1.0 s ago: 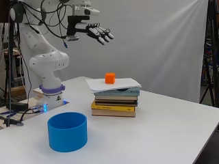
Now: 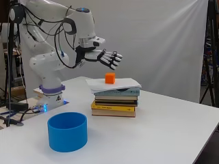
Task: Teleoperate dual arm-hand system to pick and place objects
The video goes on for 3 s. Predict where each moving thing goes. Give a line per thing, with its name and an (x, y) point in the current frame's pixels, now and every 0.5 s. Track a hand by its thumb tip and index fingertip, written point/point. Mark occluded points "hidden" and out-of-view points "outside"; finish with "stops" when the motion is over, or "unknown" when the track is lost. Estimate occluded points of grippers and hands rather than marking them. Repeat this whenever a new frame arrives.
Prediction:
orange cube: (110, 78) (109, 80) (113, 62) (105, 53) (82, 98) (70, 117) (70, 132)
five-fingered robot hand: (111, 59)/(122, 57) (108, 79)/(117, 80) (111, 61)/(120, 65) (106, 51)/(114, 54) (84, 95)/(90, 99) (75, 108)/(78, 115) (89, 99)/(87, 111)

